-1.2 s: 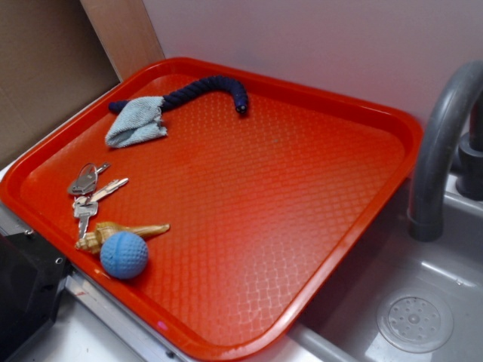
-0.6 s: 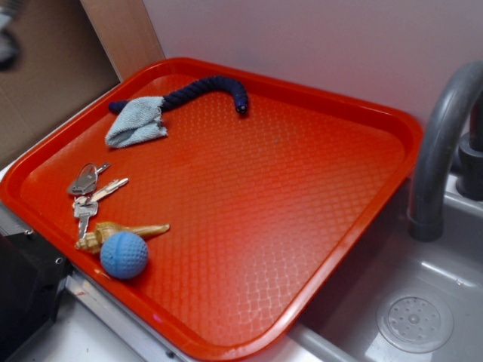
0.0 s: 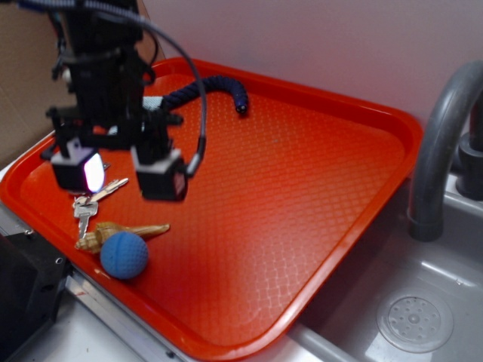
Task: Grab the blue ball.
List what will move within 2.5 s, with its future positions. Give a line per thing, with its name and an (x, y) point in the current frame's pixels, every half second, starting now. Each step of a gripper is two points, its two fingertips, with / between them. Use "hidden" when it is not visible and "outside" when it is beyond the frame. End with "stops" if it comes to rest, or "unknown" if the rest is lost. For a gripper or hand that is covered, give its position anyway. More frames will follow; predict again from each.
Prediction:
blue dimpled ball: (124, 255) (125, 256) (132, 262) (135, 221) (134, 148) (127, 96)
tan spiral seashell: (115, 236) (116, 235) (124, 229) (128, 226) stops
black robot gripper: (82, 187)/(157, 196) (74, 232)/(145, 252) (94, 253)/(153, 276) (111, 218)/(150, 246) (125, 146)/(139, 179) (123, 88)/(143, 114)

